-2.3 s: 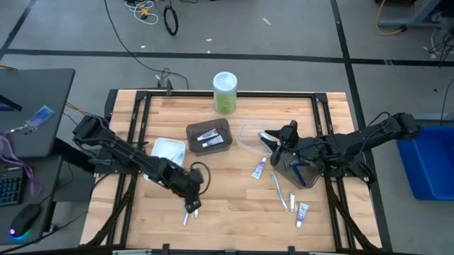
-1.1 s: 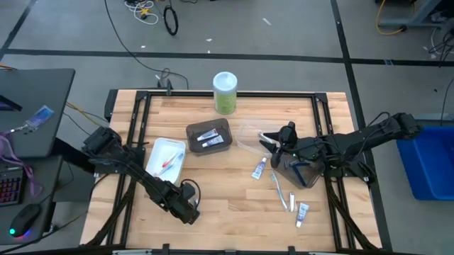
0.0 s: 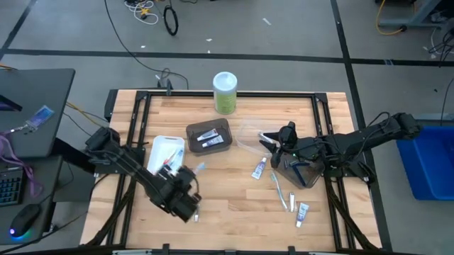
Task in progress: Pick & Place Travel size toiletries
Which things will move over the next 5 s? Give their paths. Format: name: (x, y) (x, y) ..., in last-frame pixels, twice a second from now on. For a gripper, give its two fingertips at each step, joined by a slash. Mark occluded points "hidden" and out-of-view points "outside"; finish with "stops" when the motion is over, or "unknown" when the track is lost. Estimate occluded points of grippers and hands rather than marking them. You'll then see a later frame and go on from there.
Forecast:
light blue toothbrush: (189, 178) hidden hidden (165, 164) (165, 164) (165, 164) (165, 164) (165, 164) (165, 164) (165, 164) hidden
robot's left gripper: (185, 182)/(186, 183) (166, 158)/(167, 159) (162, 157)/(164, 158) (162, 155)/(165, 158) (166, 153)/(171, 157) (169, 160)/(172, 163) (179, 136)/(183, 139) (171, 139)/(175, 142) (171, 151)/(174, 154) (176, 146)/(178, 148) (193, 162)/(194, 165)

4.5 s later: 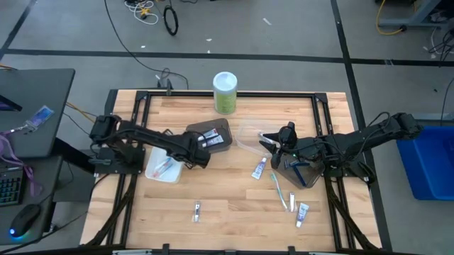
robot's left gripper: (176, 146)/(178, 148) (193, 162)/(194, 165) (194, 158)/(195, 161) (207, 167)/(207, 171) (211, 150)/(211, 156) (213, 137)/(215, 143) stops
robot's right gripper: (260, 141)/(263, 135) (260, 141)/(263, 135) (260, 142)/(263, 135) (259, 140)/(263, 133) (254, 151)/(254, 140) (249, 158)/(249, 149) (249, 168)/(245, 159) (263, 171)/(255, 163) (264, 172)/(259, 168) (245, 171)/(243, 168) (214, 131)/(214, 128)

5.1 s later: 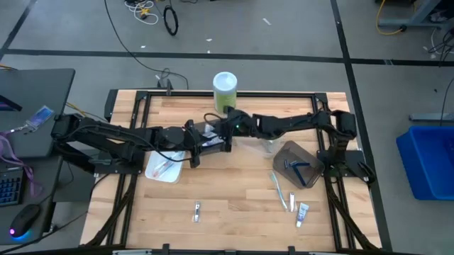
silver nail clipper: (196, 212) (196, 212) (196, 212) (196, 212) (196, 212) hidden hidden hidden hidden (222, 172) (226, 170)
robot's left gripper: (211, 140)/(212, 146) (211, 140)/(212, 147) (211, 141)/(212, 147) (212, 191)/(209, 197) (196, 209)/(192, 214) (205, 211)/(200, 215) (205, 207)/(200, 210) (203, 203)/(198, 207) (204, 196)/(203, 198) (221, 169)/(221, 172) (225, 162)/(225, 165)
robot's right gripper: (211, 132)/(212, 128) (218, 136)/(219, 128) (225, 168)/(224, 156) (226, 174)/(227, 165) (228, 175)/(231, 167) (226, 176)/(228, 169) (226, 176)/(228, 169) (226, 176)/(228, 169) (227, 177)/(227, 169) (229, 170)/(230, 162) (228, 169)/(231, 161)

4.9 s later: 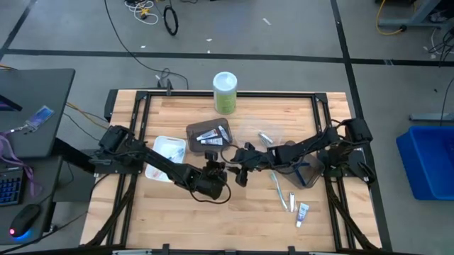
silver nail clipper: (226, 170) hidden hidden hidden hidden (258, 144) stops
robot's right gripper: (229, 170)/(231, 161) (229, 165)/(230, 161) (231, 165)/(231, 165) (255, 148)/(256, 146) (260, 130)/(262, 128) (257, 137)/(260, 132) (253, 183)/(253, 177) (271, 193)/(273, 187) (277, 194)/(281, 188) (276, 193)/(282, 188) (278, 191)/(279, 190)

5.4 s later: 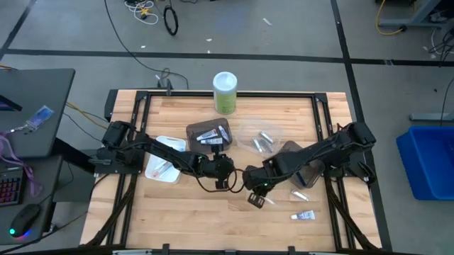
white and teal toothbrush: (261, 193) (259, 169) (249, 159) (237, 157) (231, 154) (230, 154) (229, 151) (214, 147) (186, 146) (167, 153) (164, 160)
robot's left gripper: (232, 161)/(232, 167) (231, 176)/(231, 182) (214, 152)/(216, 157) (222, 158)/(222, 163) (232, 154)/(232, 162) (237, 153)/(237, 162) (235, 153)/(235, 154) (220, 144)/(221, 145) (179, 152)/(180, 153) (168, 159)/(170, 161) (162, 172)/(166, 176)
robot's right gripper: (257, 192)/(257, 191) (256, 161)/(257, 159) (269, 146)/(269, 144) (228, 156)/(228, 154) (229, 157)/(229, 155) (229, 156)/(229, 154) (230, 152)/(231, 149) (234, 151)/(235, 145) stops

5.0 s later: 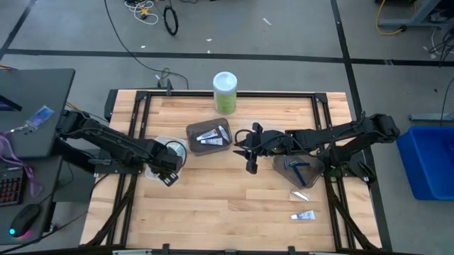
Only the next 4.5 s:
white and blue toothpaste tube: (304, 215) (304, 215) (304, 215) (304, 215) hidden hidden hidden hidden (258, 143) (246, 143)
dark plastic container with razors: (298, 164) (298, 164) (298, 164) (298, 164) (297, 168) (297, 171) stops
robot's left gripper: (162, 172)/(166, 176) (161, 167)/(164, 171) (205, 166)/(206, 173) (210, 161)/(211, 168) (210, 159)/(212, 165) (210, 157)/(212, 164) (210, 158)/(212, 164) (210, 158)/(212, 164) (210, 158)/(212, 164) (210, 154)/(212, 160)
robot's right gripper: (234, 151)/(235, 145) (235, 154)/(237, 148) (243, 185)/(242, 179) (248, 213)/(245, 204) (289, 215)/(288, 208) (297, 222)/(296, 211) (296, 220)/(295, 212) (292, 213)/(291, 210) (259, 164)/(261, 160) (239, 143)/(241, 140)

